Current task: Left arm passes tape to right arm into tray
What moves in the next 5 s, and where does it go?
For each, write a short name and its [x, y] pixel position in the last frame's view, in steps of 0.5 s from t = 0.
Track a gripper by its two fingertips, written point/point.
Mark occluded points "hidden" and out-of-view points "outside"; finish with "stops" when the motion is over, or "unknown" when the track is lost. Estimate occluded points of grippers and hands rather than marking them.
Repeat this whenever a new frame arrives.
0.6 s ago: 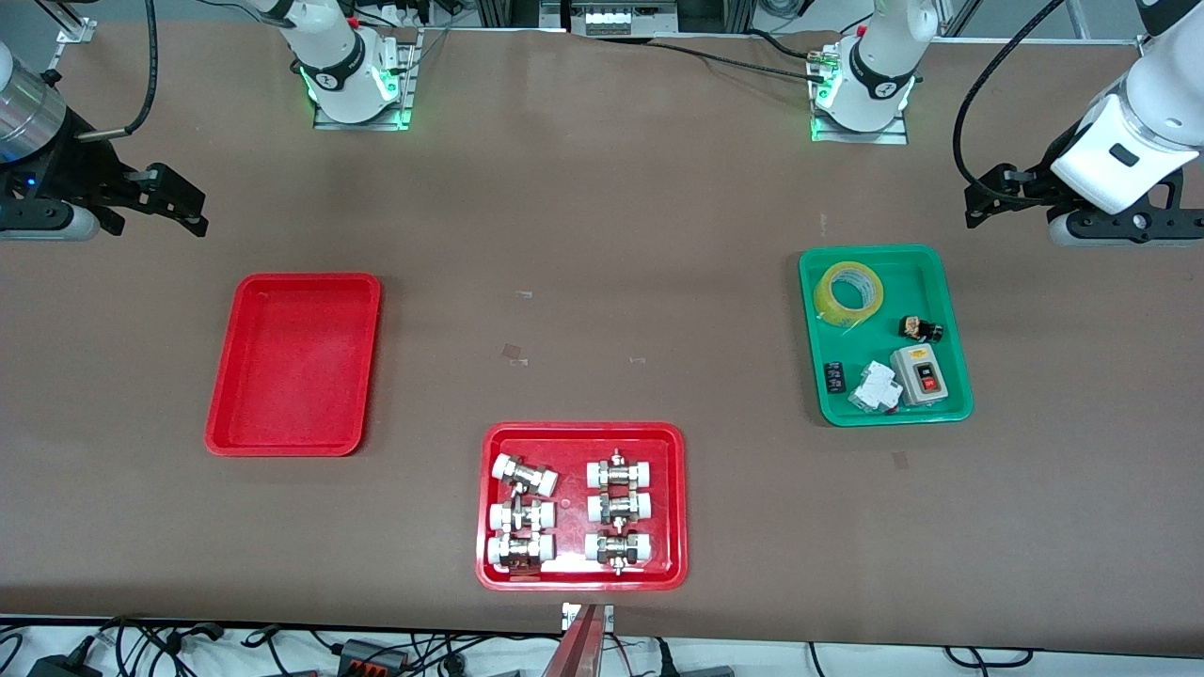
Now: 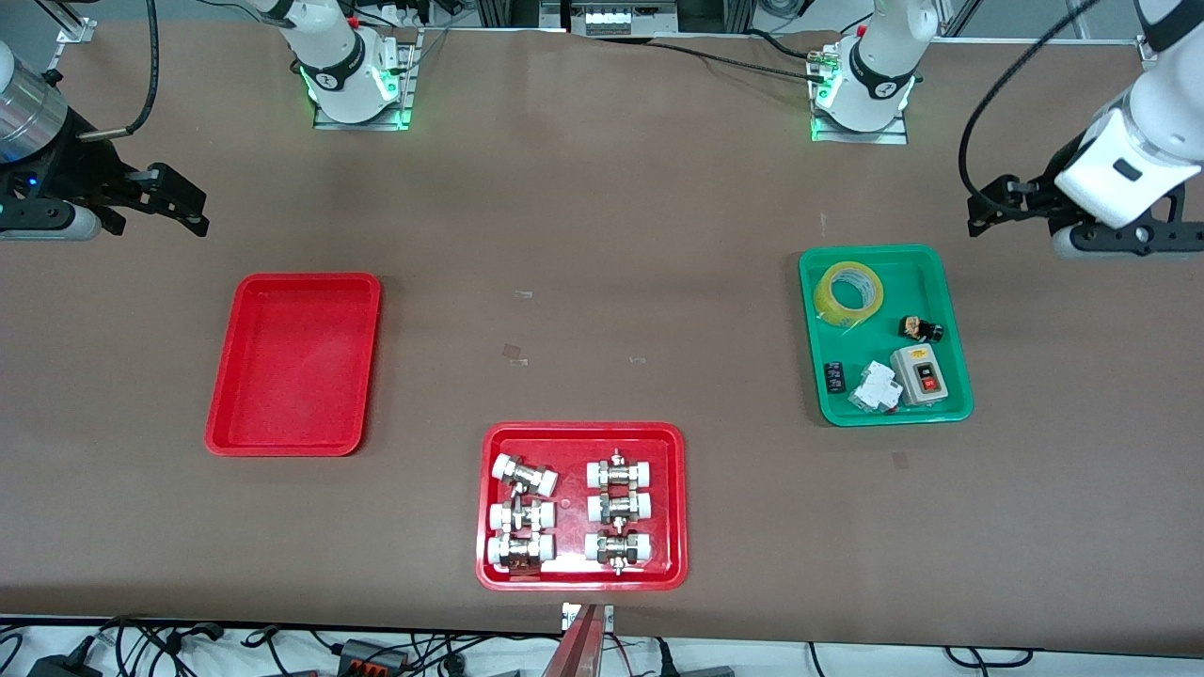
yellow tape roll: [848, 293] [848, 293] [848, 293] [848, 293] [851, 295] [864, 294] [844, 291] [751, 294] [613, 324] [534, 335] [516, 337]
robot's left gripper: [971, 231]/[1045, 231] [937, 287]/[999, 285] [884, 301]/[934, 298] [863, 302]/[911, 296] [867, 296]/[890, 291] [877, 292]/[888, 289] [921, 267]/[934, 264] [818, 276]/[829, 275] [617, 315]/[628, 310] [538, 312]/[544, 302] [521, 315]/[525, 303]
robot's right gripper: [125, 228]/[201, 230] [126, 228]/[202, 230] [126, 228]/[202, 230] [126, 228]/[203, 230] [128, 228]/[204, 230] [128, 228]/[204, 230] [132, 224]/[208, 225] [148, 233]/[221, 234] [178, 235]/[246, 233] [298, 265]/[344, 253] [410, 322]/[446, 310]

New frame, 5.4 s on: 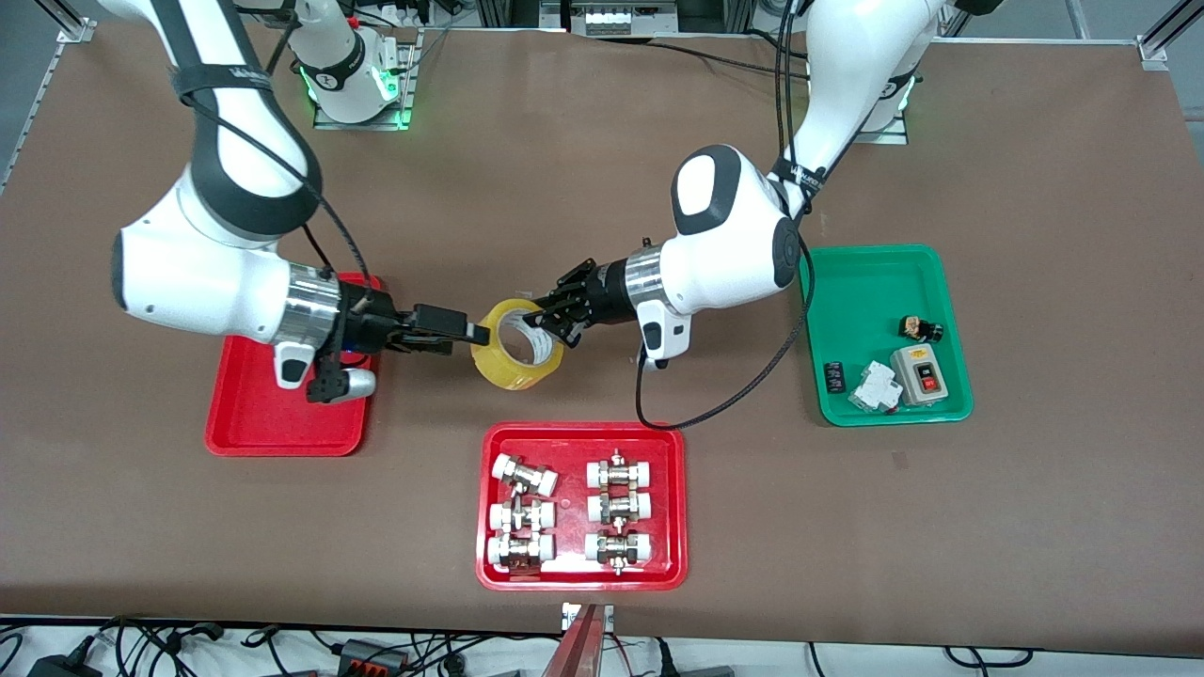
yellow tape roll: [517, 344] [519, 346] [519, 348] [460, 355] [400, 363] [329, 347] [311, 343] [308, 349] stops
robot's left gripper: [525, 320]/[530, 309] [527, 322]/[532, 311] [526, 324]/[531, 313] [534, 349]/[546, 315] [676, 395]/[706, 353] [902, 307]/[961, 296] [947, 261]/[1017, 253] [958, 242]/[1031, 234] [976, 263]/[1053, 257] [958, 251]/[1032, 246] [960, 249]/[1034, 245]
robot's right gripper: [450, 347]/[486, 338] [479, 352]/[516, 340] [491, 357]/[513, 347] [490, 359]/[512, 349] [378, 369]/[396, 363] [298, 353]/[311, 344] [297, 349]/[308, 338] [274, 373]/[298, 344] [223, 382]/[266, 350] [179, 313]/[243, 291] [141, 240]/[214, 230]

